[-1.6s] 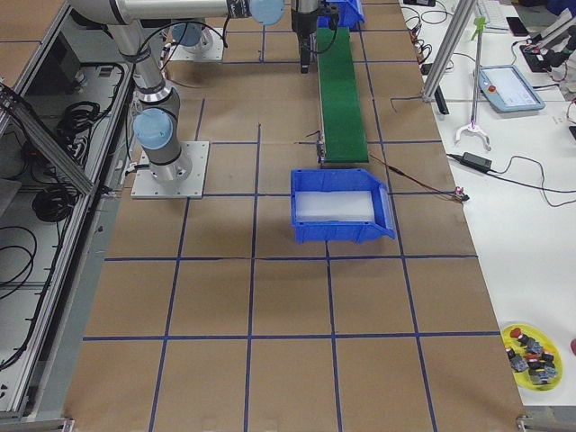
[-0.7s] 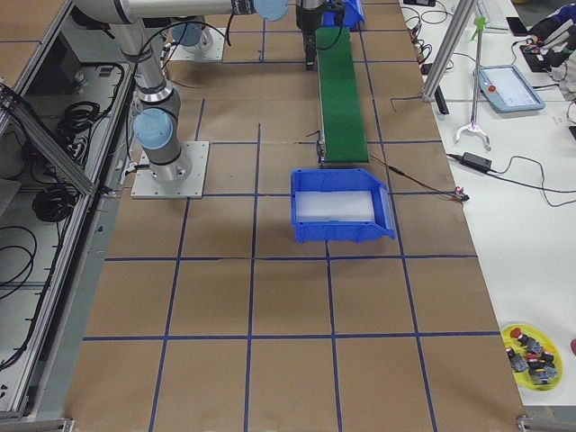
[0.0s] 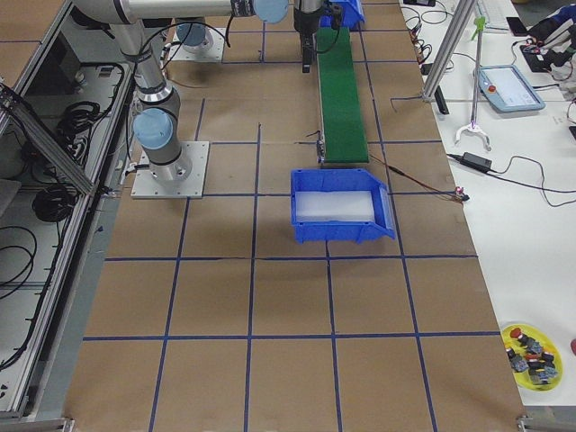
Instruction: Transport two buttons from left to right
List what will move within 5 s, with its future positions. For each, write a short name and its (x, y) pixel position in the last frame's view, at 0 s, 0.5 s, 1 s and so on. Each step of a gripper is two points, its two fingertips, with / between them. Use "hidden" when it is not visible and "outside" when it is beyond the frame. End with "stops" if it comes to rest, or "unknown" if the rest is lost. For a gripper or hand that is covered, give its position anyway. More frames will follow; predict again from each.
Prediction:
robot's left gripper: outside outside outside outside outside (311, 3)/(312, 12) (310, 7)/(311, 15) (312, 9)/(312, 14) outside outside outside

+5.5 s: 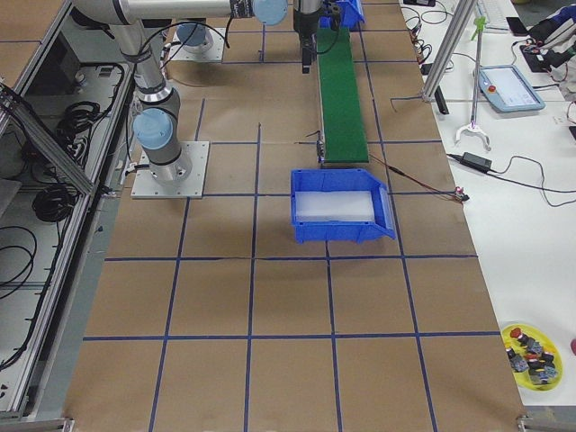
yellow push button: hidden hidden (334, 39) (334, 44) (335, 48) (336, 51) (336, 55) (336, 59) (336, 62) (337, 65) (337, 68)
robot's left gripper: outside/(333, 4) (335, 28)/(338, 33) (331, 39)/(334, 44) (332, 28)/(339, 38) (334, 3)/(341, 14) outside outside outside outside outside outside/(330, 6)

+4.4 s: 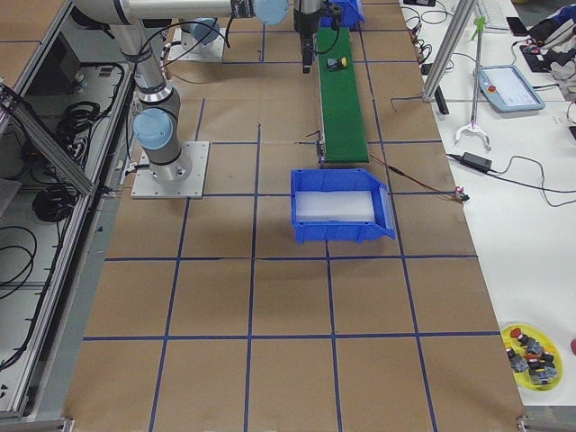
yellow push button: (337, 64) (337, 67) (337, 71) (338, 74) (338, 77) (338, 81) (338, 84) (339, 88) (340, 91) (340, 95) (340, 98)
robot's left gripper: outside outside/(330, 3) (328, 3)/(330, 12) (328, 6)/(330, 14) (329, 9)/(330, 13) outside outside outside outside (329, 3)/(331, 8) (328, 21)/(330, 26)
robot's right gripper: (305, 56)/(306, 73) (305, 56)/(306, 73) (305, 56)/(306, 73) (306, 56)/(307, 73) (306, 55)/(307, 72) (306, 55)/(307, 72) (305, 56)/(306, 73) (312, 63)/(313, 80) (327, 73)/(329, 90) (337, 82)/(339, 99) (337, 85)/(339, 102)

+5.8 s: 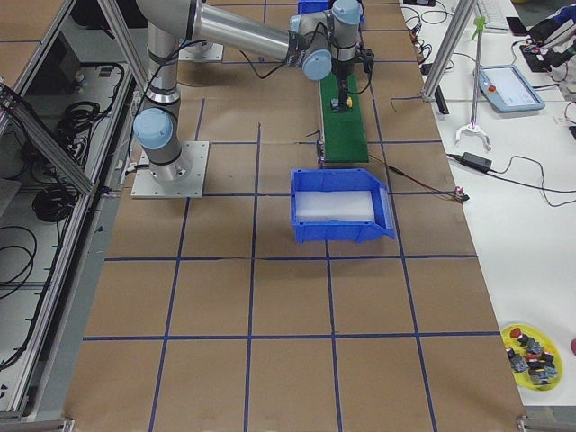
yellow push button: (341, 104) (342, 109) (343, 113) (344, 115) (347, 117) (347, 133) (347, 158) (346, 183) (338, 192) (329, 201) (322, 209)
robot's left gripper: (330, 27)/(335, 37) (329, 13)/(334, 24) outside/(320, 4) outside outside stops
robot's right gripper: (340, 90)/(341, 107) (345, 95)/(347, 112) (344, 102)/(345, 118) (341, 110)/(342, 126) (344, 117)/(344, 125) (348, 116)/(348, 124) (347, 148)/(347, 159) (347, 180)/(349, 192) (338, 195)/(339, 206) (326, 201)/(327, 212) (322, 205)/(322, 216)

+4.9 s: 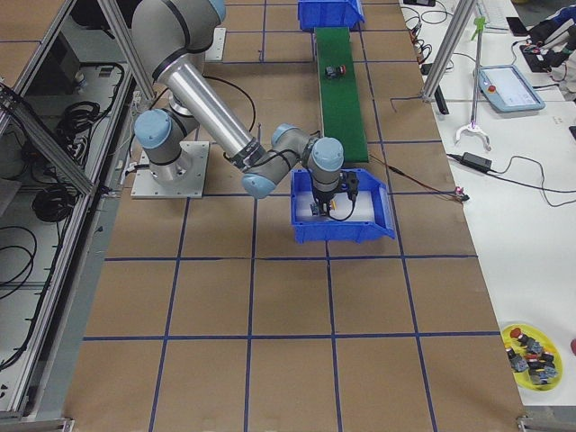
red push button: (335, 71) (336, 75) (336, 78) (337, 82) (337, 86) (338, 90) (338, 93) (338, 97) (339, 102) (339, 106) (340, 110)
robot's right gripper: (322, 204)/(323, 215) (321, 203)/(322, 218) (327, 194)/(328, 217) (336, 177)/(336, 201) (338, 134)/(336, 157) (337, 95)/(337, 116) (336, 81)/(338, 99) (338, 80)/(340, 98) (339, 81)/(341, 100) (338, 79)/(340, 98) (342, 88)/(345, 106)

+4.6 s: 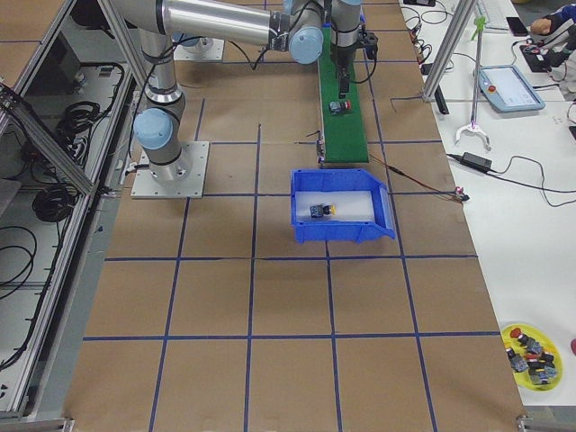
red push button: (339, 107) (340, 111) (341, 115) (342, 120) (342, 121) (342, 120) (342, 120) (352, 146) (363, 176) (364, 192) (360, 200)
robot's right gripper: (339, 80)/(342, 98) (343, 93)/(347, 111) (346, 106)/(348, 124) (345, 112)/(347, 129) (343, 118)/(345, 135) (339, 127)/(340, 136) (340, 121)/(341, 129) (357, 135)/(359, 145) (368, 175)/(370, 186) (365, 197)/(367, 208) (357, 203)/(359, 214)

